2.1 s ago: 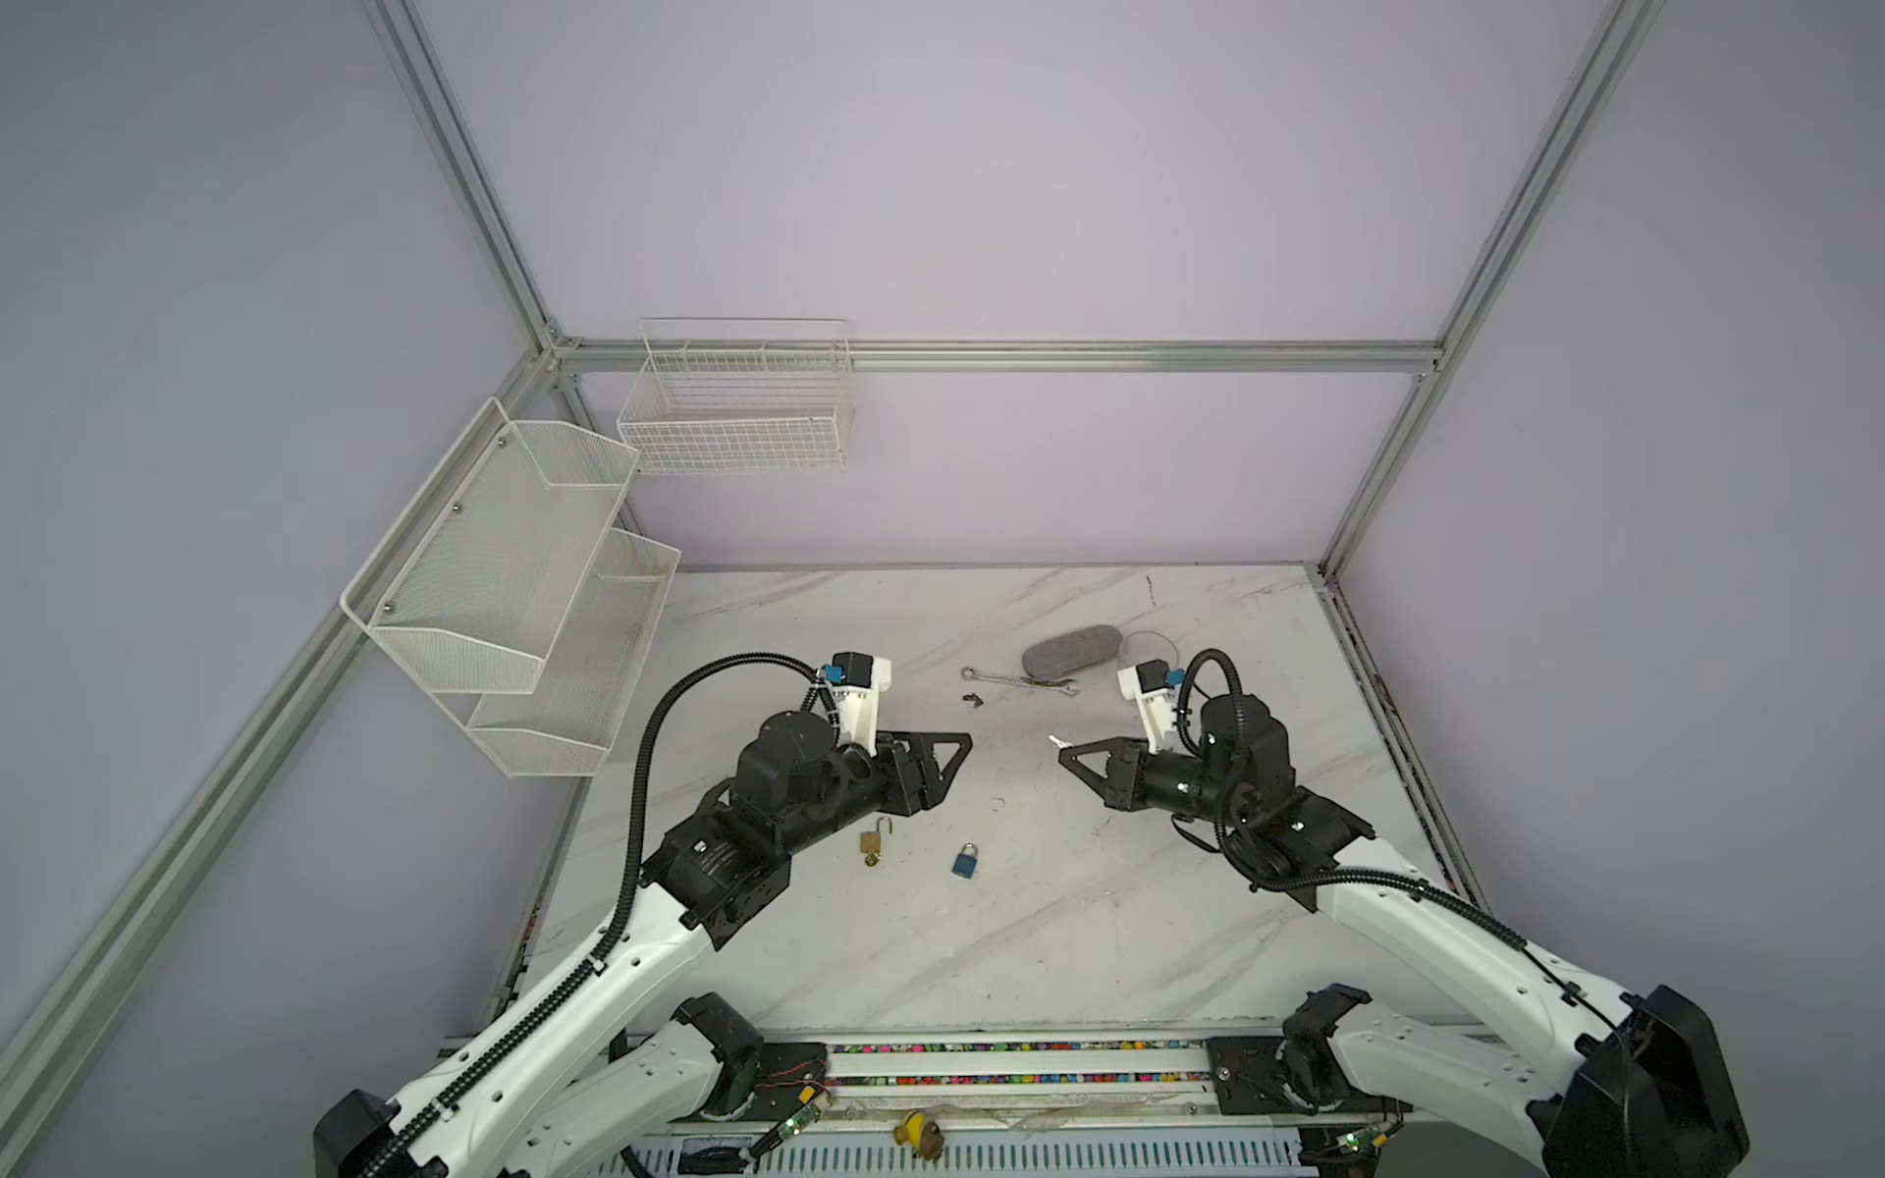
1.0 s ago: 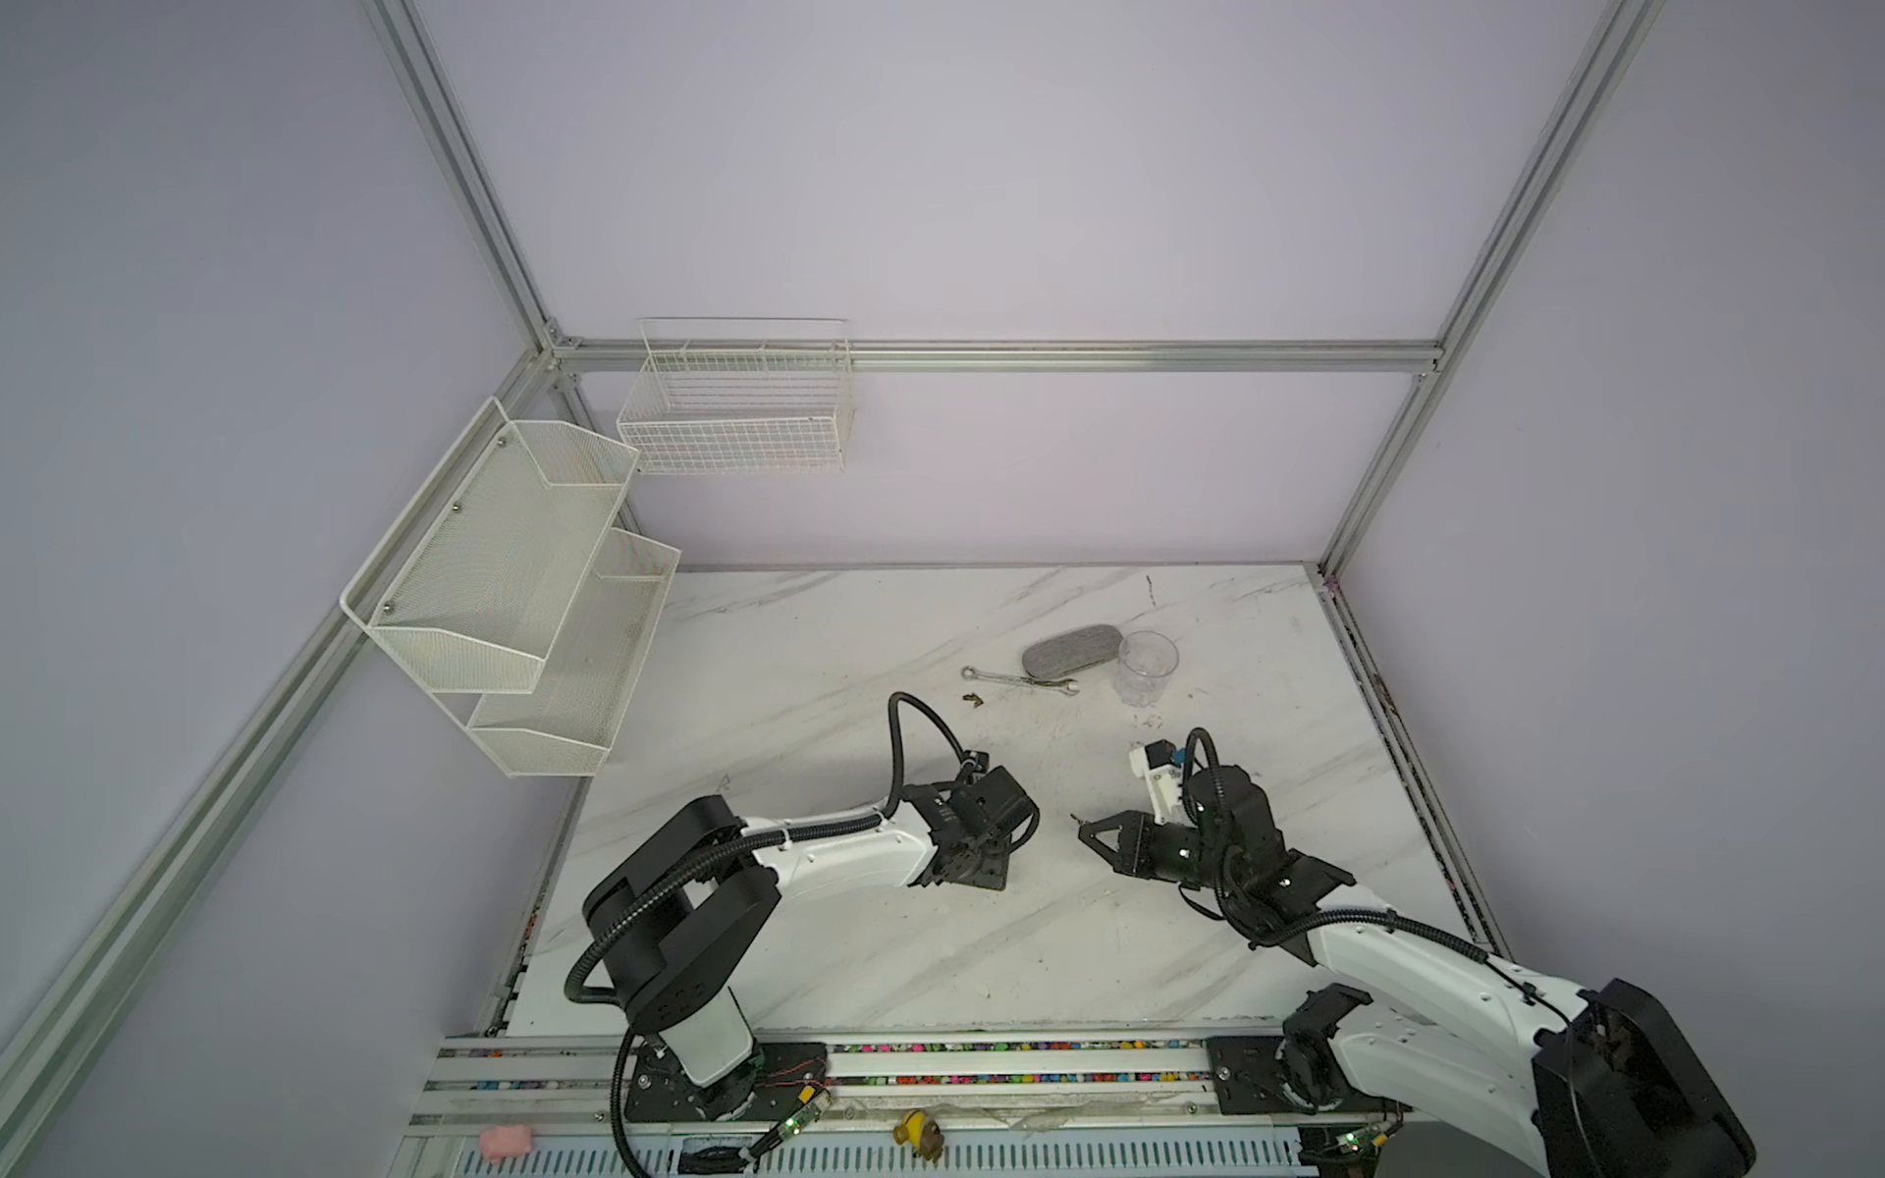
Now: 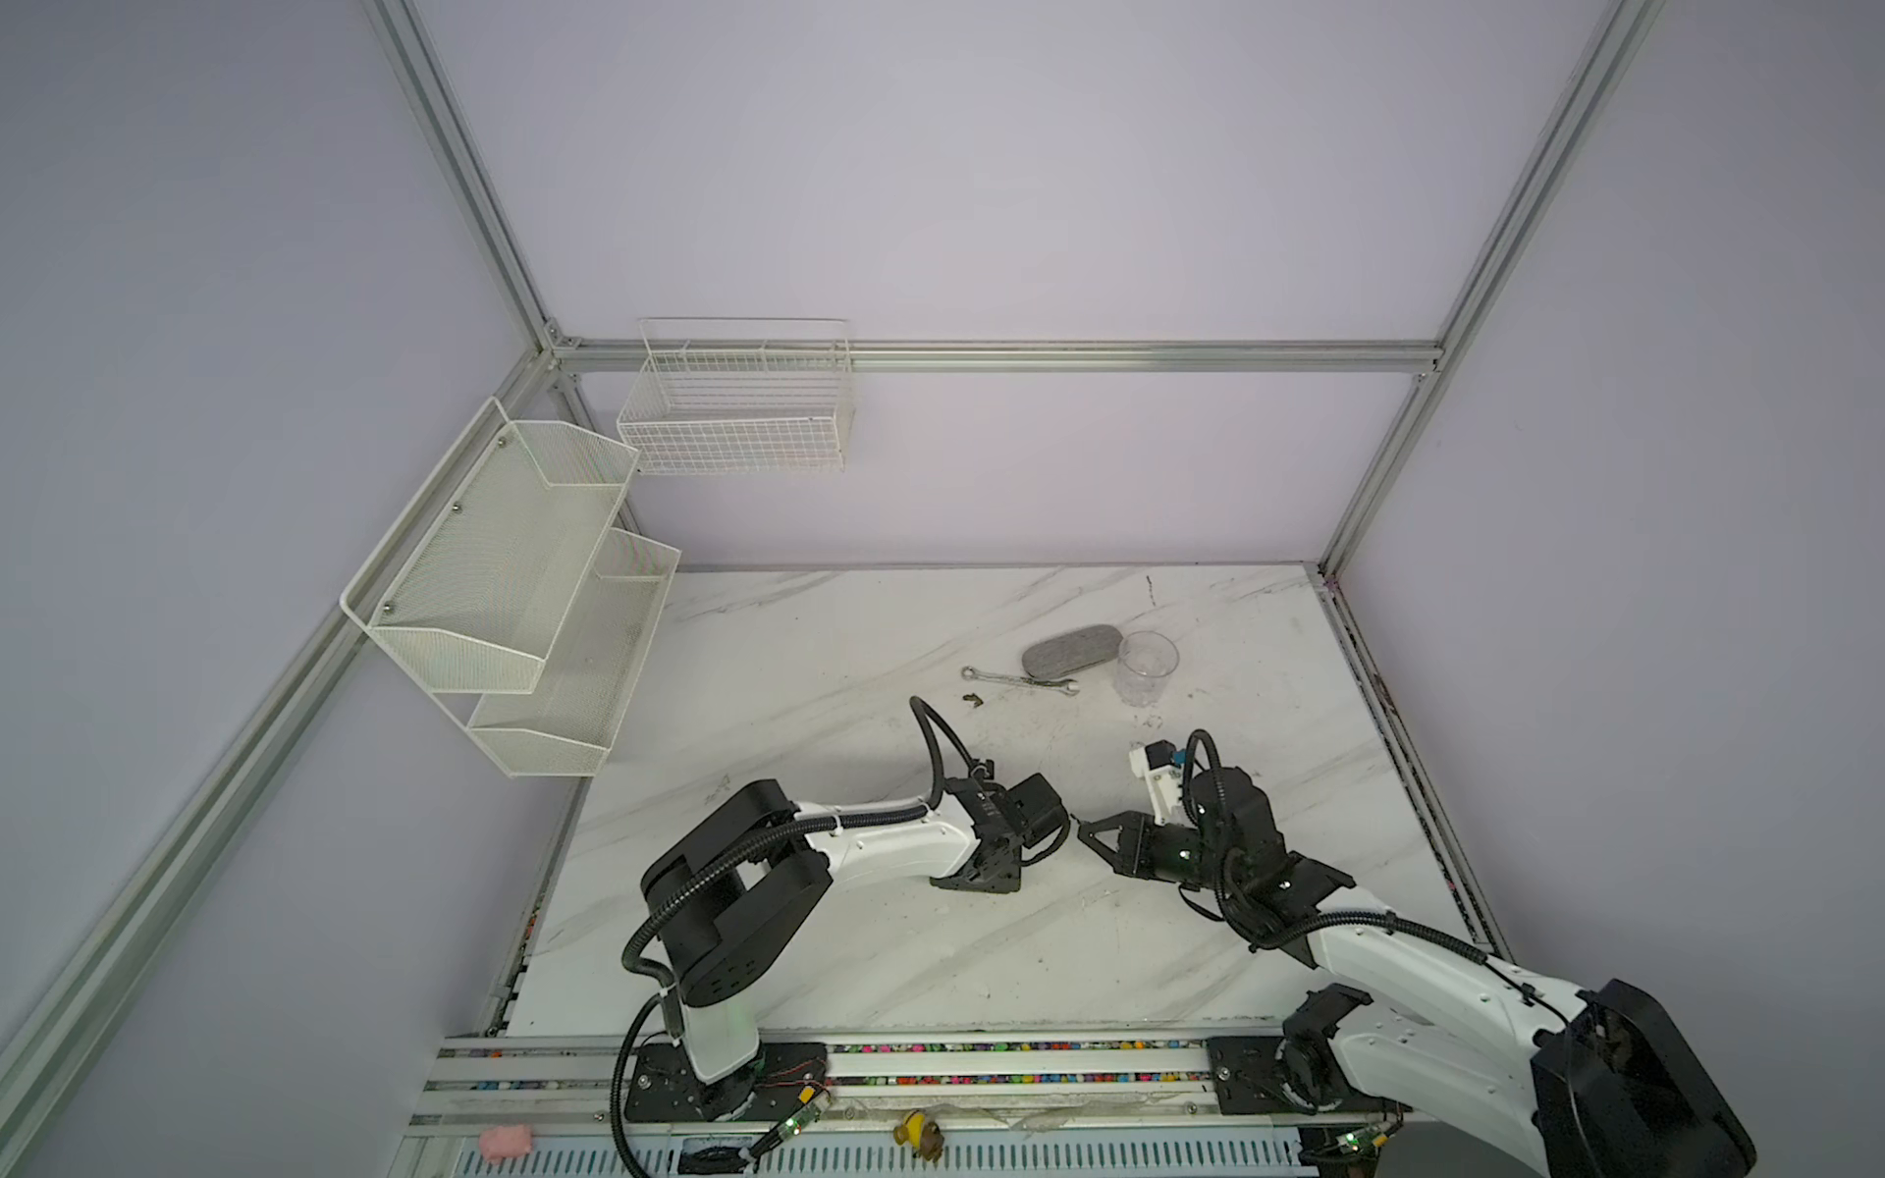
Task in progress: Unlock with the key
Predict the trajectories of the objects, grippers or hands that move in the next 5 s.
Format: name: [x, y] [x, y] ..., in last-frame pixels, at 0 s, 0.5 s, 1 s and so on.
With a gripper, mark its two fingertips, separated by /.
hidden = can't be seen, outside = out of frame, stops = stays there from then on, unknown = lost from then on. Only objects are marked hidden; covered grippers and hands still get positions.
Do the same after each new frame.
small key: [1078, 822] [1078, 824] [1079, 816] [1081, 780] [1040, 795] [1034, 780] [1031, 777] stops
robot's left gripper: [957, 867]/[990, 869] [968, 864]/[992, 866] [972, 861]/[989, 862] [980, 807]/[995, 800] [1007, 766]/[1017, 753] stops
robot's right gripper: [1081, 833]/[1083, 833] [1082, 836]/[1084, 836] [1084, 831]/[1086, 831] [1089, 787]/[1091, 787] [1042, 807]/[1043, 807] [1037, 790]/[1039, 790] [1031, 785]/[1033, 785] [1028, 787]/[1030, 787] [1027, 782]/[1030, 782] stops

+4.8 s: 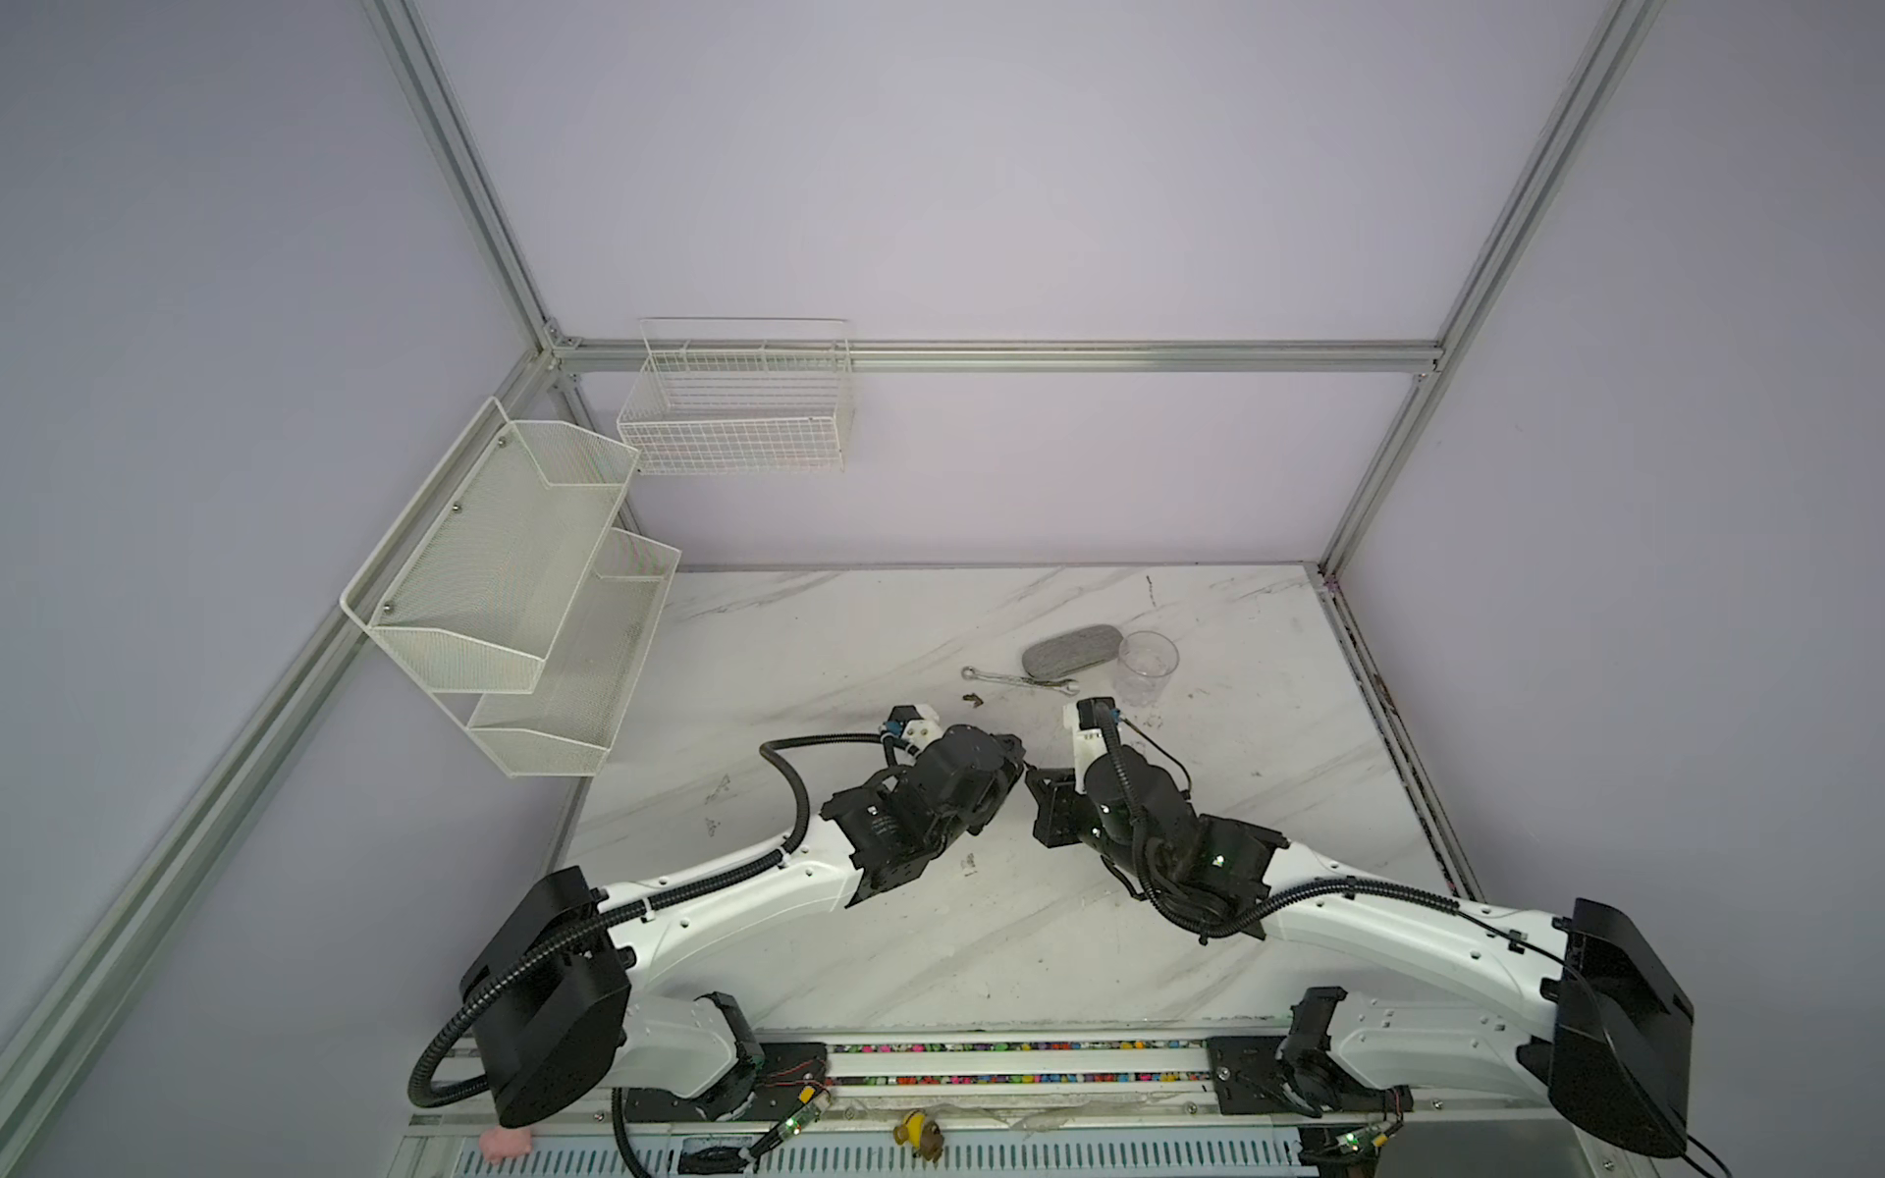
robot's left gripper: [1013, 760]/[1021, 747] [1017, 756]/[1024, 742] [1017, 749]/[1024, 735] [1021, 751]/[1026, 737] [985, 751]/[991, 738] [977, 739]/[983, 726] stops

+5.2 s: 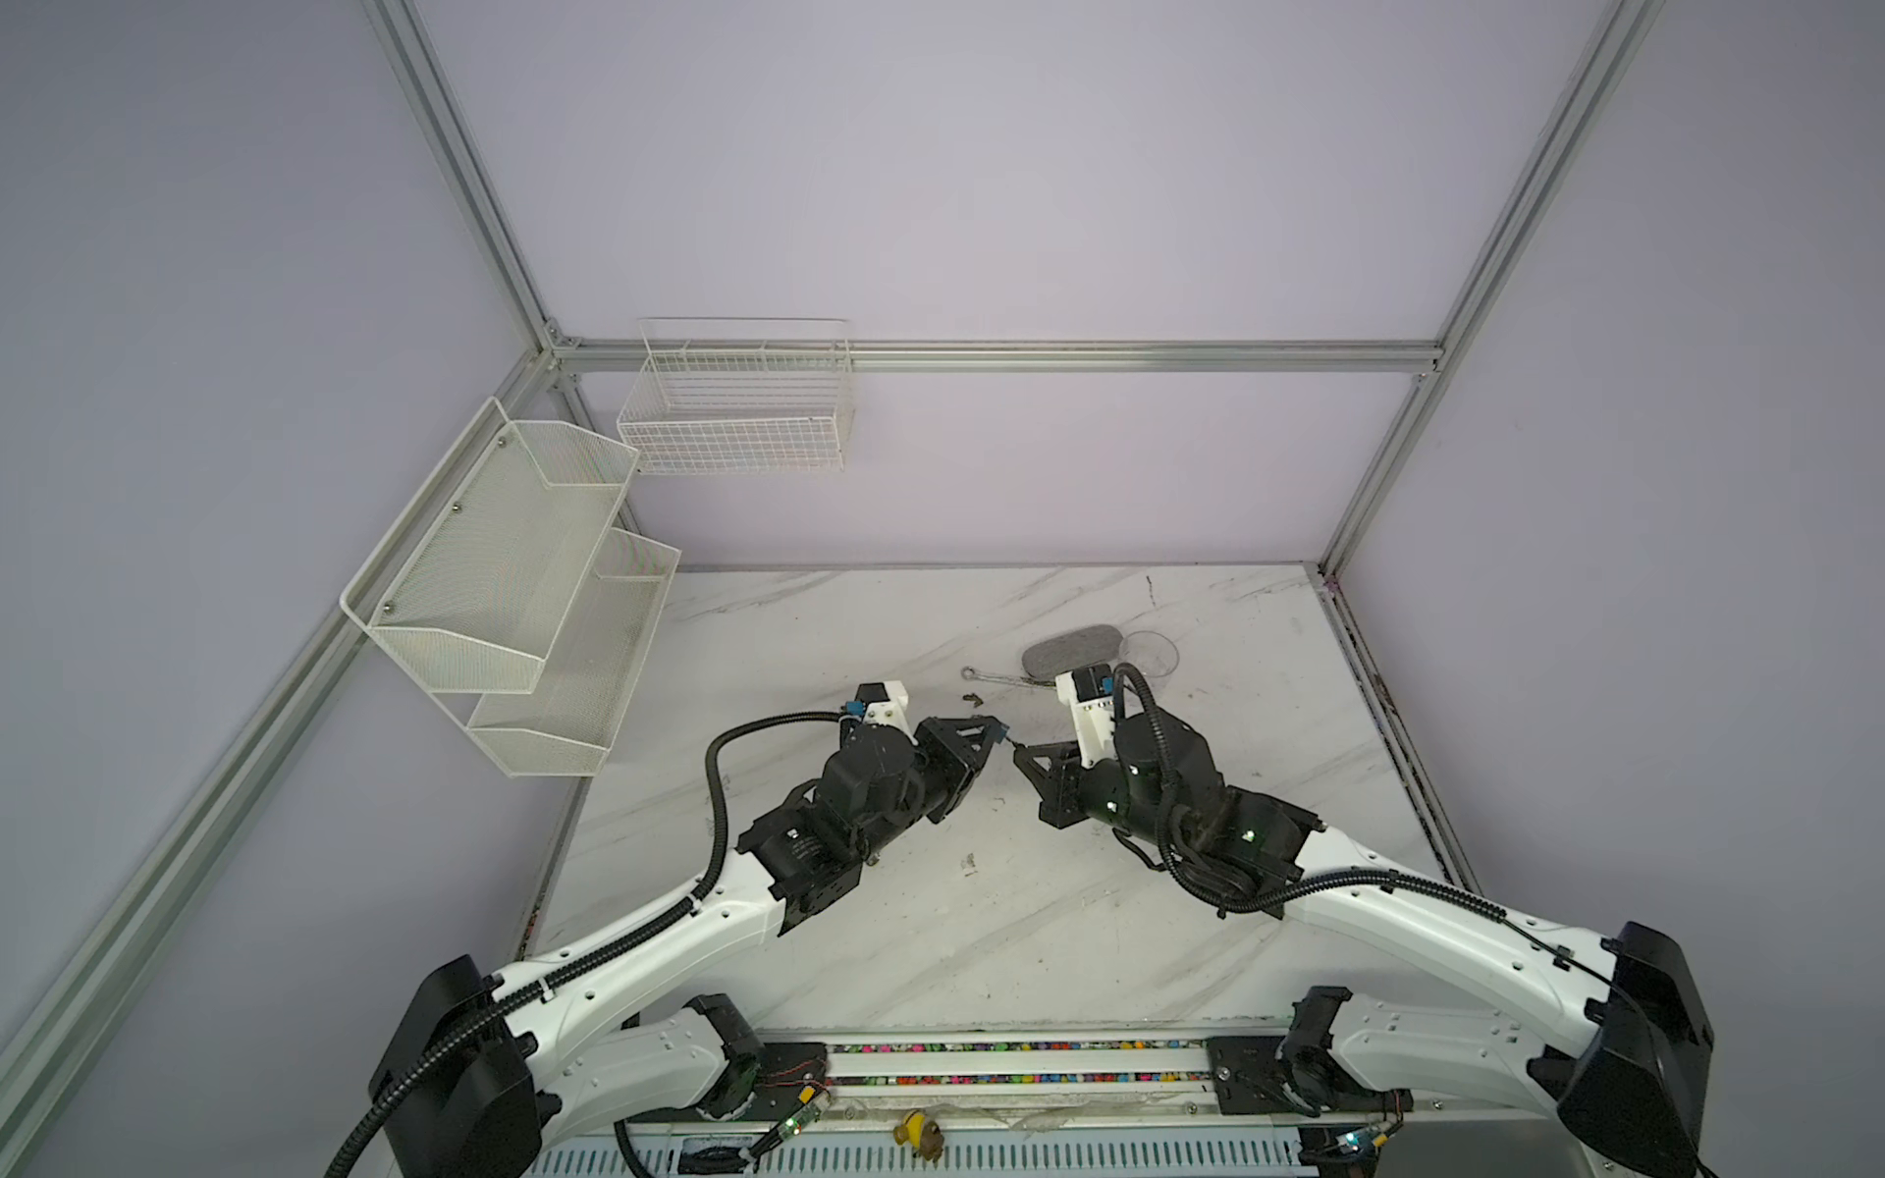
blue padlock: [998, 727] [1001, 726] [990, 730] hidden hidden hidden hidden hidden [975, 754] stops
small key: [1013, 742] [1011, 744] [1030, 752] [1036, 808] [1032, 826] [1031, 833] [1034, 828] [1034, 813] [1002, 790] [992, 778] [986, 773]
robot's left gripper: [991, 736]/[997, 725] [1000, 731]/[1007, 720] [972, 755]/[981, 745] [944, 817]/[960, 812] [949, 835]/[964, 834] [952, 840]/[976, 839] [960, 840]/[976, 840] [959, 786]/[972, 776] [967, 765]/[975, 751] stops
robot's right gripper: [1014, 758]/[1016, 757] [1011, 754]/[1013, 754] [1040, 753]/[1042, 753] [1041, 827]/[1044, 827] [1038, 843]/[1040, 843] [1034, 843]/[1037, 843] [1037, 837]/[1039, 837] [1037, 822]/[1040, 822] [1000, 796]/[1003, 796] [995, 786]/[998, 786] [989, 783]/[991, 782]

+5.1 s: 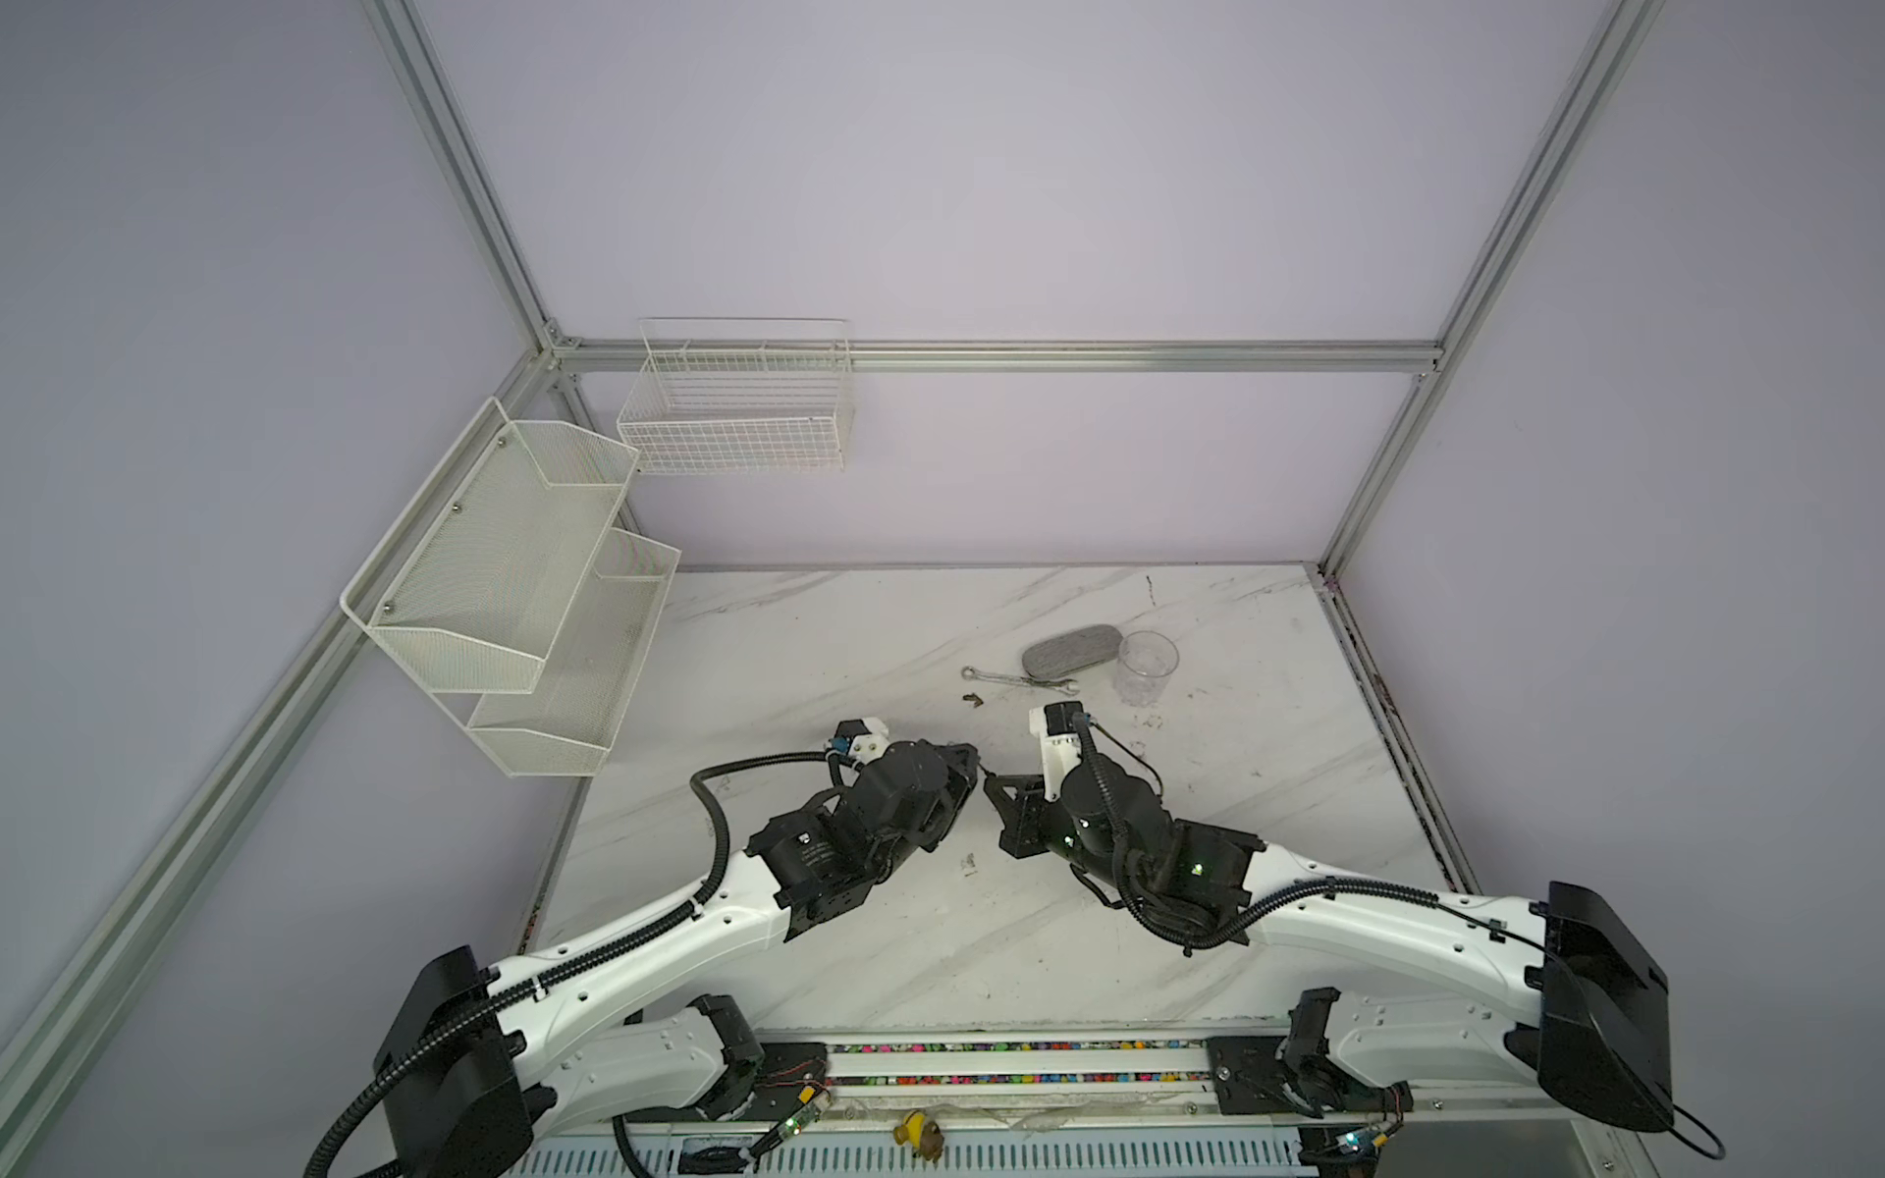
robot's right gripper: [987, 783]/[990, 783] [983, 782]/[985, 781] [983, 782]/[986, 782] [985, 778]/[988, 777] [985, 775]/[987, 774] [977, 767]/[980, 766] [982, 761]/[984, 761] [983, 763]/[1001, 759] [991, 750]/[1012, 743] [984, 753]/[996, 748] [984, 755]/[990, 754]

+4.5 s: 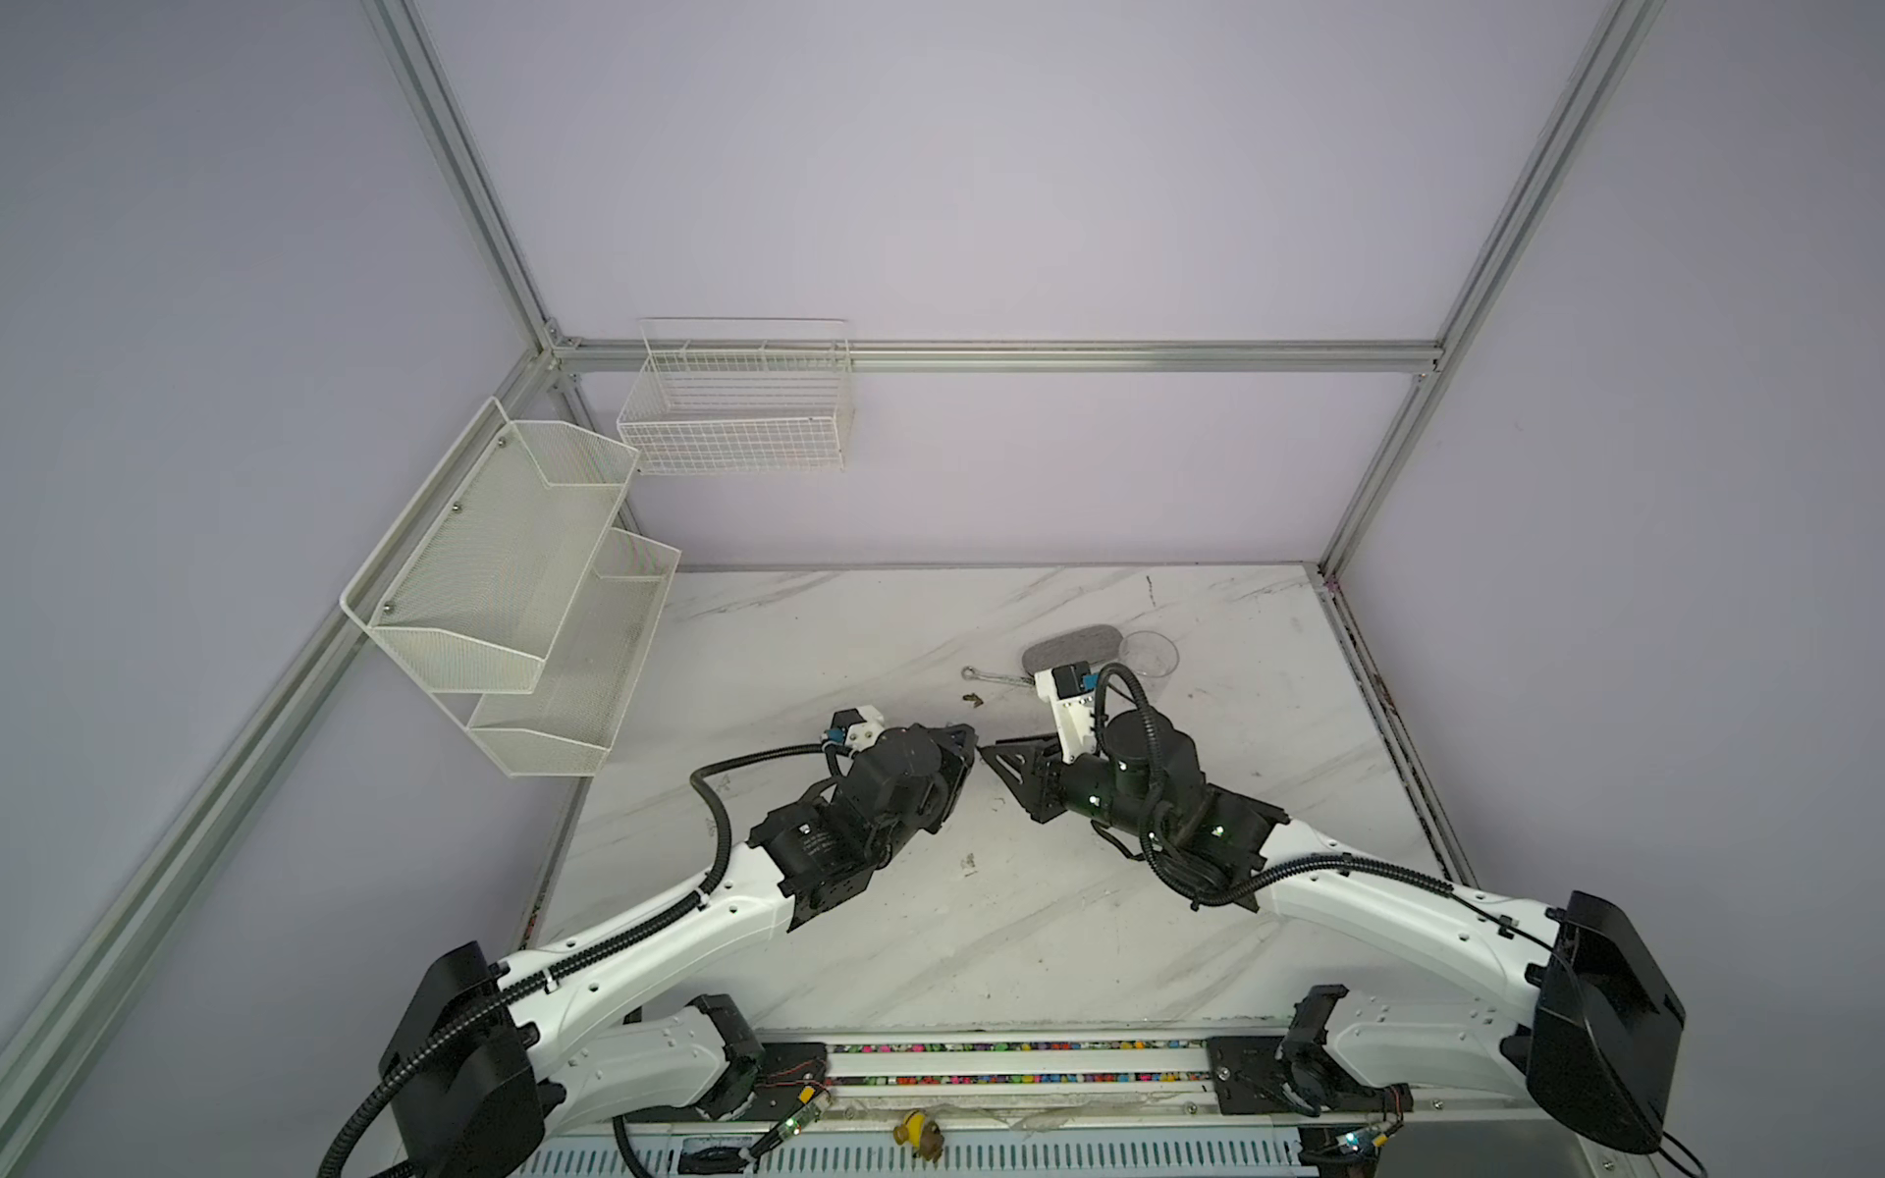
blue padlock: [966, 736] [969, 736] [972, 736] [975, 724] [975, 722] [968, 722] [958, 752] [965, 772] [972, 775] [968, 779] hidden
robot's left gripper: [964, 745]/[969, 731] [965, 746]/[970, 732] [974, 749]/[979, 735] [979, 737]/[984, 723] [982, 735]/[987, 722] [981, 734]/[987, 721] [948, 753]/[963, 754] [962, 772]/[977, 782] stops
robot's right gripper: [984, 753]/[996, 748] [984, 755]/[990, 754] [985, 755]/[987, 755] [988, 744]/[990, 744] [993, 747]/[993, 747] [998, 748]/[1006, 753] [1013, 737]/[1048, 733] [974, 758]/[1016, 745] [973, 746]/[1020, 731] [972, 738]/[1023, 721] [972, 735]/[1026, 717]

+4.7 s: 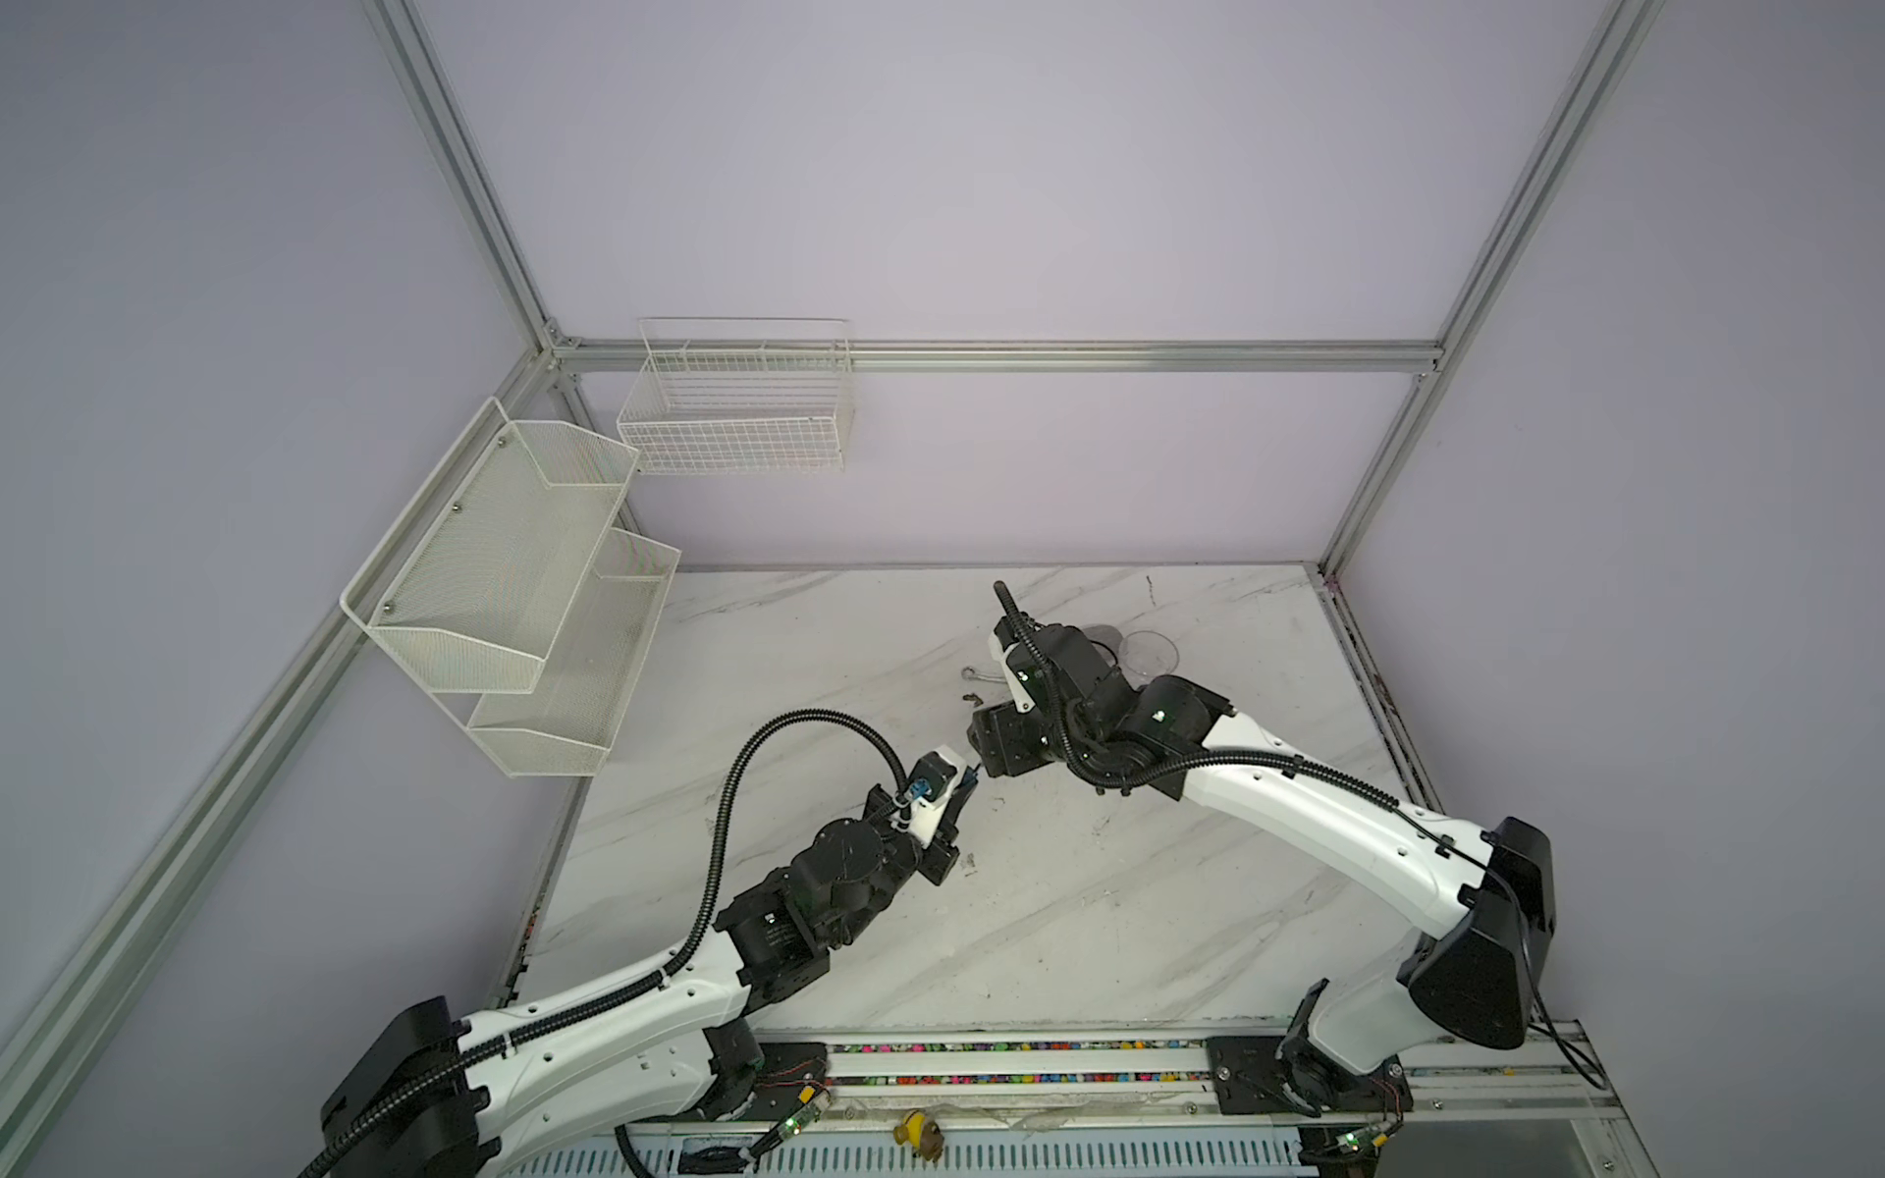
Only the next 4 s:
blue padlock: [966, 780] hidden hidden hidden hidden [957, 848] stops
robot's left gripper: [957, 768]/[972, 780] [951, 766]/[966, 778] [947, 781]/[962, 790] [972, 824]/[988, 825] [950, 846]/[966, 847] [900, 796]/[980, 794] [673, 766]/[753, 741] [709, 749]/[783, 739] [706, 747]/[780, 737]
robot's right gripper: [971, 735]/[1024, 717] [977, 739]/[1032, 719] [1037, 732]/[1109, 719] [1118, 712]/[1190, 724] [1125, 706]/[1195, 722] [1197, 675]/[1266, 709] [1256, 695]/[1322, 731] [1219, 676]/[1287, 692] [1210, 669]/[1279, 680]

